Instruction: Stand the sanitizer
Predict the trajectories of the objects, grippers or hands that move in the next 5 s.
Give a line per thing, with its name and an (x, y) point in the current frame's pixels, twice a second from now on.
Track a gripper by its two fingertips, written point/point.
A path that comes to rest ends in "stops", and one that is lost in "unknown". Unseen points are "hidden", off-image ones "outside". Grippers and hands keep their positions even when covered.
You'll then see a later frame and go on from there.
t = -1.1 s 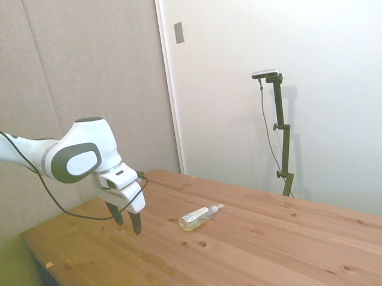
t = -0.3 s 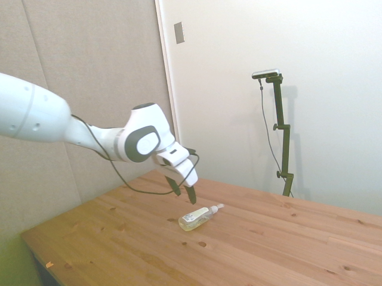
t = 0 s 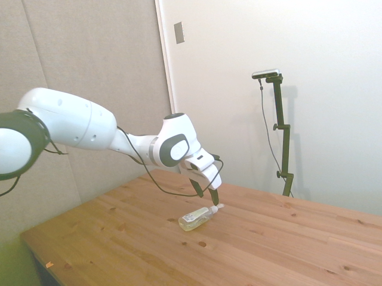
clear sanitizer pump bottle: (199, 217) (199, 217) (199, 217) (199, 218) (198, 219) (193, 210) (190, 201) (201, 198) (215, 201) stops
gripper: (216, 202)/(203, 195) (226, 209)/(213, 202) (228, 214)/(216, 205) (226, 213)/(217, 206) (222, 210)/(219, 207) (212, 191)/(212, 191) (192, 175)/(192, 175) (213, 166)/(212, 166) (217, 178)/(217, 178) (216, 178)/(216, 178) (215, 183)/(212, 180)

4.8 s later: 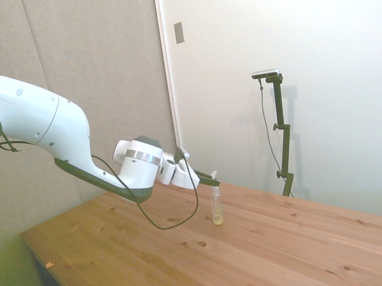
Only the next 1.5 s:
gripper: (215, 182)/(214, 180) (208, 190)/(202, 184) (176, 213)/(166, 205) (156, 213)/(140, 207)

